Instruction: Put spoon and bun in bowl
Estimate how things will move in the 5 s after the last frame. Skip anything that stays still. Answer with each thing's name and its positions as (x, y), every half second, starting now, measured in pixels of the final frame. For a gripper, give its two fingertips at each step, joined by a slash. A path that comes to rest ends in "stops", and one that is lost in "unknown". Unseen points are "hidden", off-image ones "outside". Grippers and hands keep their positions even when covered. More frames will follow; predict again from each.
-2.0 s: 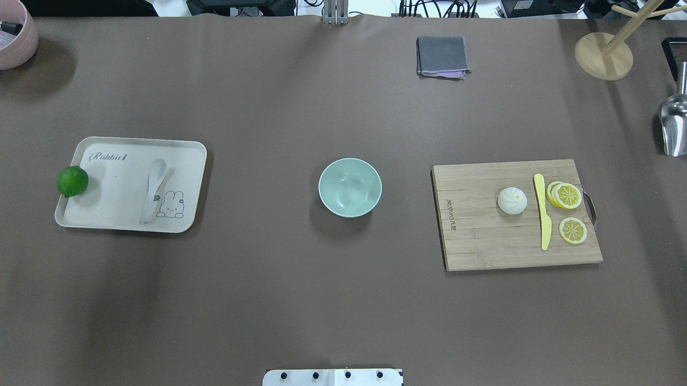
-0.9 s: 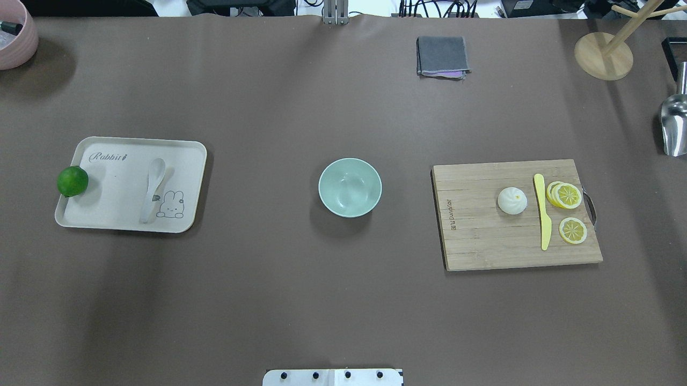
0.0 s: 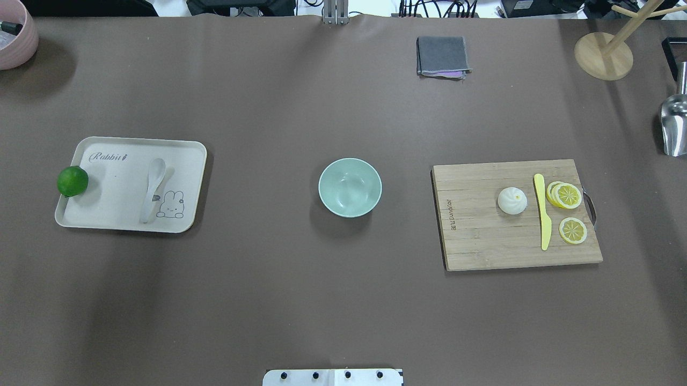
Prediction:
robot's left gripper: outside outside outside outside (0, 102)/(42, 91) (87, 130)/(129, 123) (122, 165)/(160, 165) (134, 179)/(172, 183) (132, 183)/(167, 188) (137, 184)/(165, 188) (144, 187)/(164, 190)

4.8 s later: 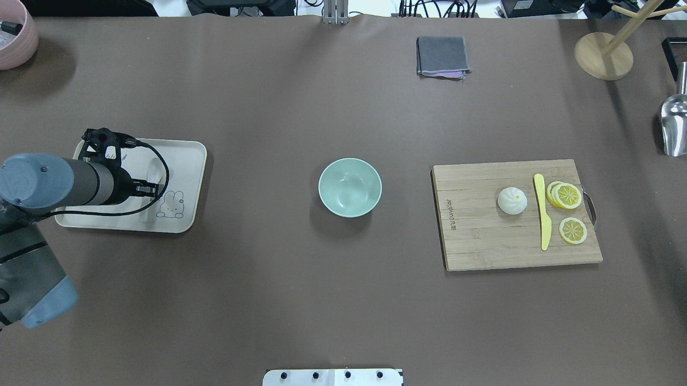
white spoon: (151, 189) (155, 185) (158, 182) (196, 155) (241, 160) (258, 168) (274, 175) (290, 190) (305, 204) (329, 204) (344, 199)
white bun: (512, 200) (512, 200) (512, 200) (512, 200) (512, 200) (512, 200) (512, 200) (503, 189) (494, 178) (482, 171) (469, 167)
robot's left gripper: (141, 185)/(164, 189) (150, 189)/(161, 191) (158, 182)/(165, 184) (193, 155)/(201, 156) (240, 164)/(248, 165) (267, 175)/(275, 176) (272, 178)/(280, 179) (274, 180)/(282, 181) (298, 204)/(307, 206) (331, 204)/(339, 205) (341, 198)/(349, 199)
robot's right gripper: outside outside outside (611, 147)/(650, 146) (529, 172)/(568, 170) (502, 200)/(540, 196) (496, 205)/(531, 201) (504, 200)/(512, 199) (490, 183)/(498, 182) (478, 174)/(483, 174) (467, 170)/(473, 170)

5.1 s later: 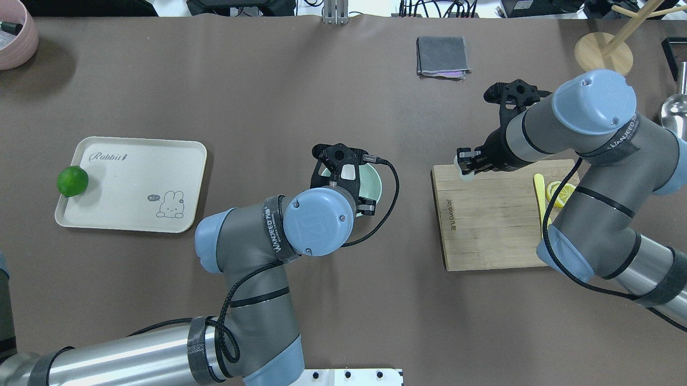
white bun: (467, 166) (456, 165) (437, 164) (403, 163) (376, 169) (357, 179) (339, 189) stops
robot's left gripper: (342, 196)/(350, 198) (345, 191)/(354, 192) (319, 169)/(359, 173) (230, 125)/(273, 135) (99, 74)/(145, 88) (58, 65)/(104, 78) (56, 63)/(101, 77) (40, 63)/(87, 76) outside outside outside
robot's right gripper: (464, 169)/(470, 170) (455, 168)/(461, 168) (434, 168)/(439, 168) (399, 161)/(405, 161) (367, 178)/(372, 178) (343, 177)/(365, 179) (338, 173)/(380, 176) (418, 146)/(462, 141) (593, 94)/(640, 85) outside outside

